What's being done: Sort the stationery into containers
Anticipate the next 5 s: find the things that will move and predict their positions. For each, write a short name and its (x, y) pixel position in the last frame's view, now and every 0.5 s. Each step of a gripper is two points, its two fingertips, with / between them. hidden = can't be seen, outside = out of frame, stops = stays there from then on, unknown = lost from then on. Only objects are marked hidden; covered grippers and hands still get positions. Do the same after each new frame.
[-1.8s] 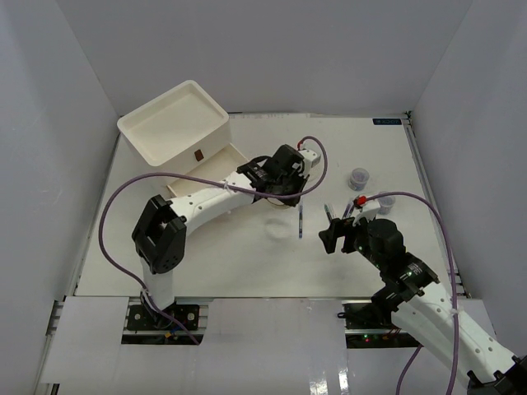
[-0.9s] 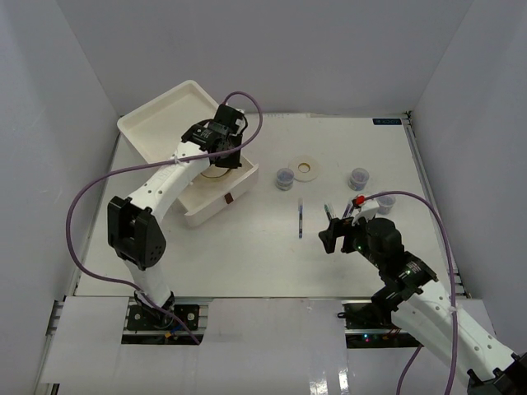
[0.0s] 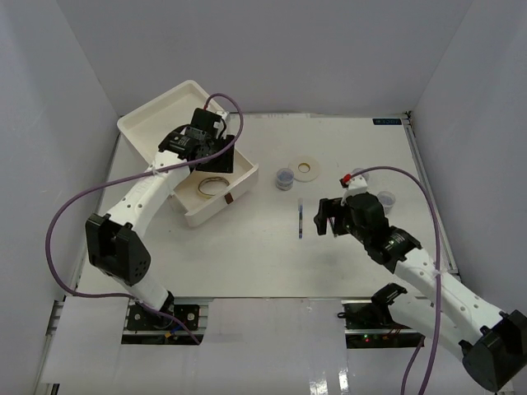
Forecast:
wide white tape roll: (305, 169) (305, 169) (305, 169) (305, 169) (312, 167) (322, 165) (320, 186) (320, 197) (319, 198) hidden hidden
robot's left gripper: (214, 168)/(232, 169) (208, 167)/(235, 170) (203, 190)/(229, 193) (204, 195)/(230, 198) (207, 196)/(232, 197) (228, 186)/(250, 183) (282, 182)/(304, 179) (306, 190)/(320, 189) (312, 189)/(314, 189) (288, 179)/(290, 179) (228, 169)/(230, 170)
robot's right gripper: (316, 218)/(342, 213) (310, 174)/(336, 174) (304, 163)/(328, 165) (309, 167)/(325, 169) (320, 166)/(328, 167) (329, 164)/(336, 164) (327, 183)/(334, 182) (326, 190)/(333, 189) (323, 193)/(334, 191) (326, 201)/(351, 196) (335, 209)/(361, 204)

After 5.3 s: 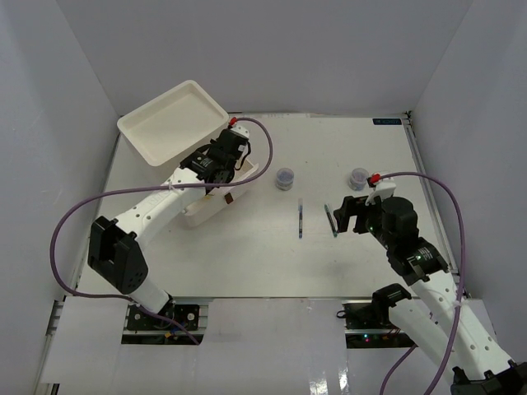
thin beige tape ring: (214, 187) hidden (214, 187) hidden hidden hidden hidden hidden hidden (194, 176) (194, 176)
wide white tape roll: hidden hidden (212, 180) hidden hidden hidden hidden (201, 166) stops
white drawer cabinet: (179, 140) (179, 140) (179, 140) (179, 140) (176, 139) (173, 138) (170, 137) stops
white drawer with brown handle: (212, 184) (212, 184) (212, 184) (212, 184) (209, 182) (206, 181) (202, 179) (199, 177) stops
robot's left gripper: (208, 166)/(210, 167) (215, 166)/(219, 169) (218, 154)/(236, 162) (242, 177)/(264, 182) (238, 192)/(263, 199) (229, 186)/(254, 194) (219, 189)/(244, 197) (207, 197)/(231, 204) (200, 189)/(227, 194) (170, 138)/(200, 131) (103, 130)/(129, 112)
robot's right gripper: (335, 211)/(361, 207) (335, 215)/(361, 211) (335, 215)/(361, 211) (335, 216)/(361, 211) (334, 219)/(359, 215) (333, 222)/(358, 218) (332, 222)/(357, 218) (330, 222)/(354, 217) (325, 222)/(348, 215) (290, 220)/(309, 204) (250, 207)/(266, 189)

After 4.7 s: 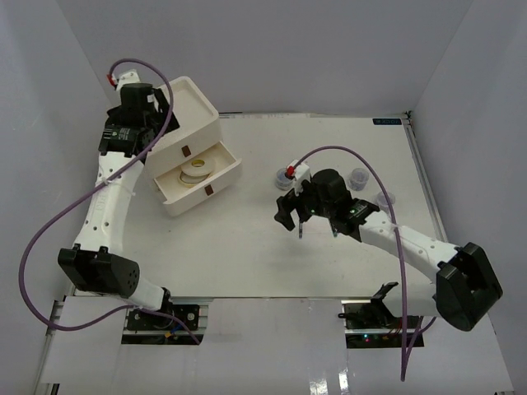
white drawer cabinet: (169, 136) (169, 136) (169, 136) (171, 137) (171, 138) (174, 139) (181, 141) (186, 145) stops
white drawer with brown handle: (196, 175) (196, 175) (196, 175) (197, 176) (196, 175) (193, 170) (190, 164) (191, 160) stops
robot's left gripper: (139, 133)/(168, 121) (101, 133)/(125, 116) (120, 135)/(131, 127) (122, 138)/(127, 134) (121, 141)/(126, 137) (120, 139)/(125, 135) (138, 133)/(143, 130) stops
robot's right gripper: (275, 217)/(292, 199) (239, 204)/(256, 186) (217, 197)/(234, 179) (207, 199)/(223, 183) (207, 195)/(223, 182) (205, 197)/(217, 186) (184, 183)/(195, 171) (202, 191)/(213, 179) (203, 174)/(215, 164) (211, 183)/(222, 172) (216, 194)/(228, 183)

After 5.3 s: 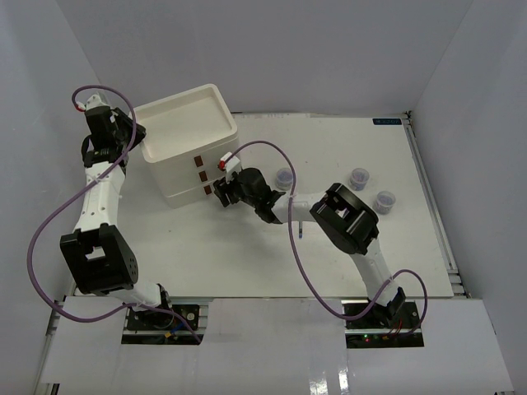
white drawer with brown handle: (197, 176) (196, 170) (197, 168) (196, 167) (196, 167) (197, 168) (207, 178) (213, 183) (218, 188) stops
robot's left gripper: (138, 133)/(144, 129) (139, 142)/(152, 130) (145, 150)/(162, 132) (145, 151)/(163, 134) (145, 155)/(162, 138) (147, 155)/(163, 138) (145, 156)/(161, 139) (143, 156)/(159, 138) (142, 155)/(158, 137) (157, 128)/(179, 116) (276, 178)/(303, 179)
robot's right gripper: (215, 190)/(228, 180) (211, 175)/(224, 163) (214, 189)/(225, 177) (206, 180)/(218, 168) (207, 179)/(217, 171) (211, 176)/(212, 176) (223, 187)/(224, 187) (234, 197)/(234, 197) (237, 196)/(247, 188) (275, 194)/(301, 183) (336, 203)/(365, 202)

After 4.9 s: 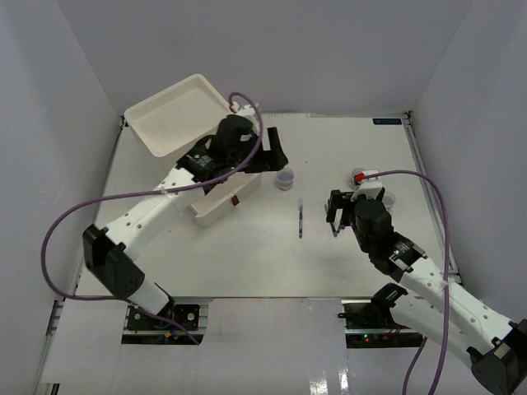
blue pen: (301, 219) (301, 219) (299, 217) (286, 214) (228, 183) (233, 186) hidden (234, 186) (234, 186) (234, 186) hidden
purple pen: (344, 216) (344, 216) (344, 216) (344, 216) (344, 216) (344, 216) (344, 216) (344, 216) (342, 215) (340, 210) (335, 191)
robot's left gripper: (260, 163)/(286, 161) (288, 214)/(310, 218) (291, 220)/(301, 222) (284, 218)/(285, 219) (224, 177)/(226, 178) (216, 170)/(235, 178) (216, 184)/(238, 189) (210, 180)/(234, 185) (210, 180)/(234, 185) (210, 180)/(234, 185) (228, 179)/(250, 180)
robot's right gripper: (329, 200)/(357, 198) (346, 212)/(374, 214) (346, 214)/(374, 216) (346, 215)/(373, 217) (345, 215)/(373, 217) (338, 220)/(366, 220) (340, 214)/(359, 217) (339, 208)/(347, 209) (341, 211)/(348, 212) (342, 211)/(345, 212) (338, 190)/(340, 190)

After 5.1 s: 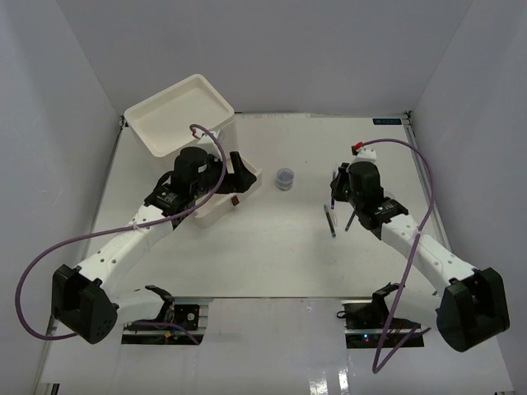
purple pen: (333, 188) (316, 193) (314, 202) (314, 212) stops
robot's left gripper: (234, 177)/(256, 178) (288, 181)/(310, 180) (303, 187)/(318, 185) (311, 185)/(313, 184) (295, 189)/(306, 193) (309, 212)/(315, 221) (316, 215)/(320, 223) (316, 212)/(321, 220) (317, 205)/(321, 213) (314, 213)/(318, 222) (316, 214)/(317, 217)
robot's right gripper: (332, 183)/(334, 184) (308, 190)/(311, 189) (310, 197)/(313, 195) (310, 199)/(313, 197) (328, 207)/(346, 206) (343, 218)/(366, 222) (343, 222)/(366, 226) stops

